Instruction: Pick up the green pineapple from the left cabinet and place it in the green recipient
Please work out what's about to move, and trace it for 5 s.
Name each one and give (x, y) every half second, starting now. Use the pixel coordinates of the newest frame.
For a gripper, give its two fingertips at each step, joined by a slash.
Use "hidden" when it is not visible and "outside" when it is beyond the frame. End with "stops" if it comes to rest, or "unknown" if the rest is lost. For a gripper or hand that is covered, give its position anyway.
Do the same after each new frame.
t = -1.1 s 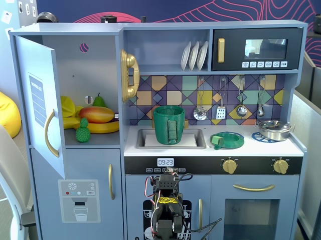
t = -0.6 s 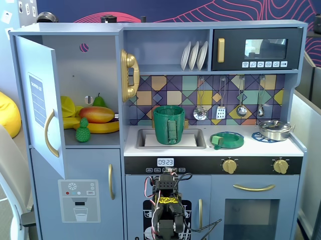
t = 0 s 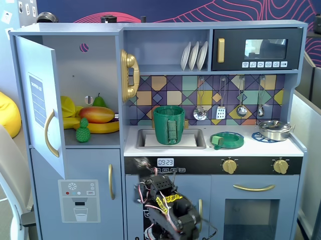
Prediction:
green toy pineapple: (83, 130) (83, 130) (83, 130) (83, 130) (83, 130) (83, 130) (84, 129) (87, 127) (105, 116) (128, 104) hidden
gripper: (140, 195)/(140, 196) (103, 148)/(104, 151) (100, 126)/(100, 145) (96, 122)/(96, 142) (94, 123)/(95, 142) (91, 121)/(92, 138) (86, 121)/(87, 137) (84, 123)/(85, 127) (102, 110)/(104, 113) (143, 89)/(144, 92) (163, 94)/(164, 97)

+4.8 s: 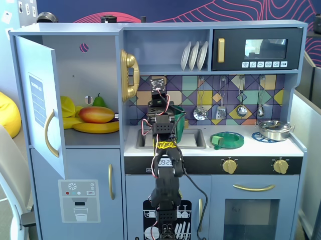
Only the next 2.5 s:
gripper: (159, 92)/(160, 95) (166, 96)/(166, 99) (171, 94)/(170, 108) (169, 95)/(169, 111) (170, 136)/(170, 152) (171, 191)/(169, 205)

